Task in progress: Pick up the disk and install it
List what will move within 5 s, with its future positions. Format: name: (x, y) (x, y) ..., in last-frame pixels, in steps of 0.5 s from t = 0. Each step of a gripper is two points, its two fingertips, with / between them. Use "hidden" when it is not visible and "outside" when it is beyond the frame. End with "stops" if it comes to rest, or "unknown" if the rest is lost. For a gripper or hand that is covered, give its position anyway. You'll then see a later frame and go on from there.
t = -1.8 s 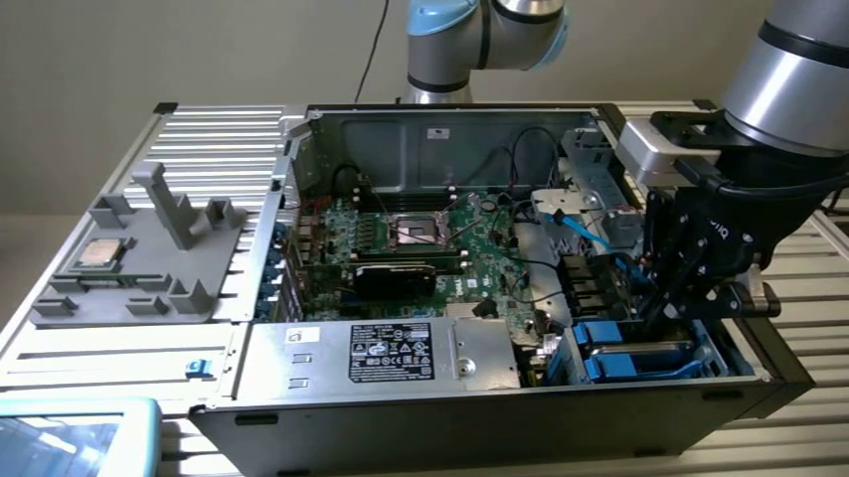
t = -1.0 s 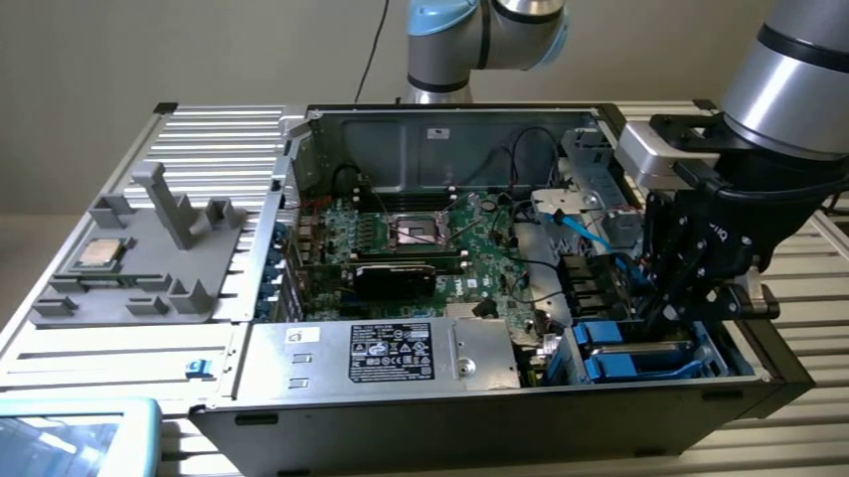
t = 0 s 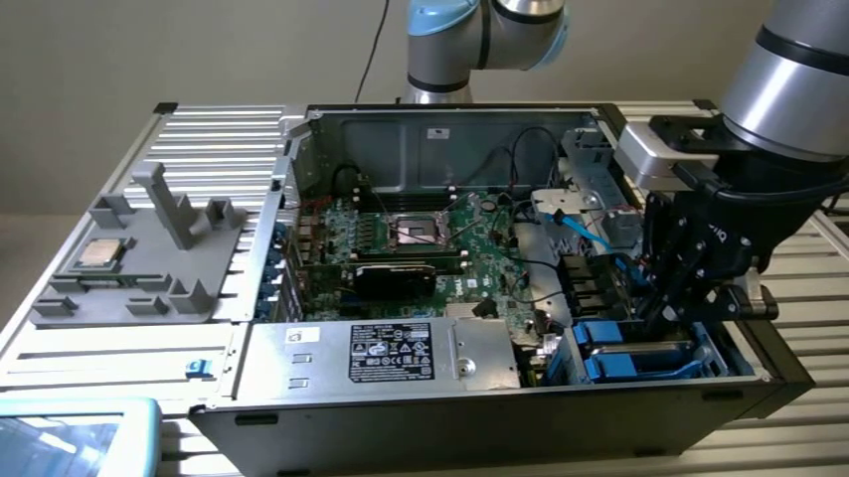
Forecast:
gripper: (653, 315)/(657, 322) (654, 316)/(658, 323) (654, 316)/(658, 323) (654, 317)/(657, 324) (653, 317)/(657, 324) (653, 317)/(657, 324) (652, 316)/(657, 325) (653, 305)/(666, 326) (669, 290)/(683, 312) (680, 283)/(695, 304) (688, 282)/(705, 303)

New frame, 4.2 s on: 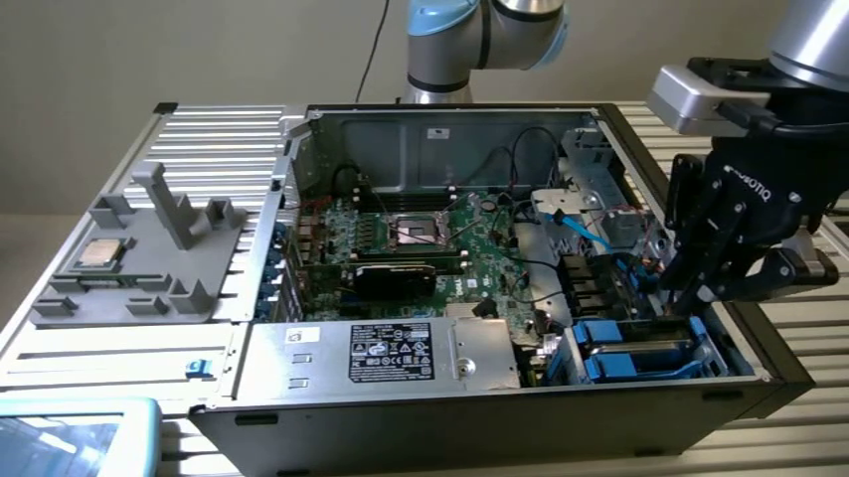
gripper: (674, 286)/(689, 307) (684, 283)/(700, 304) (690, 282)/(707, 302) (690, 280)/(708, 300) (675, 269)/(692, 287) (659, 259)/(675, 276) (647, 255)/(662, 271) (647, 255)/(662, 271) (647, 255)/(662, 271) (644, 257)/(659, 274) (641, 262)/(655, 279)

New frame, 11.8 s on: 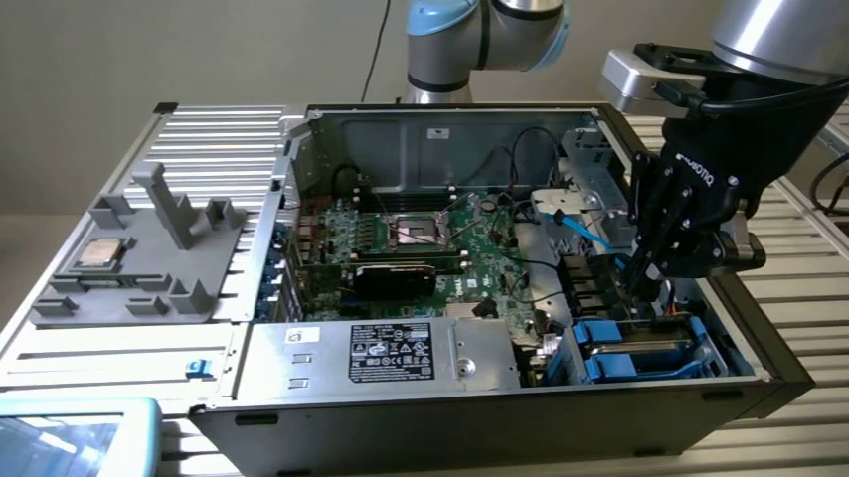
gripper: (637, 283)/(640, 287) (637, 283)/(640, 287) (637, 283)/(640, 287) (637, 283)/(640, 287) (638, 284)/(640, 288) (640, 289)/(642, 294) (638, 292)/(641, 297) (639, 298)/(641, 303) stops

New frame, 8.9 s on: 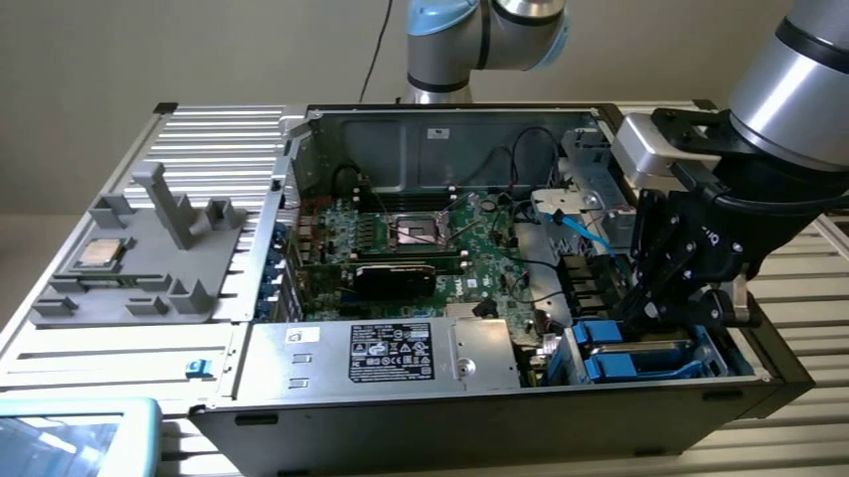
gripper: (635, 312)/(638, 317) (637, 312)/(639, 317) (638, 312)/(640, 317) (637, 313)/(639, 318) (637, 314)/(639, 319) (637, 307)/(643, 320) (648, 293)/(655, 307) (660, 277)/(668, 291) stops

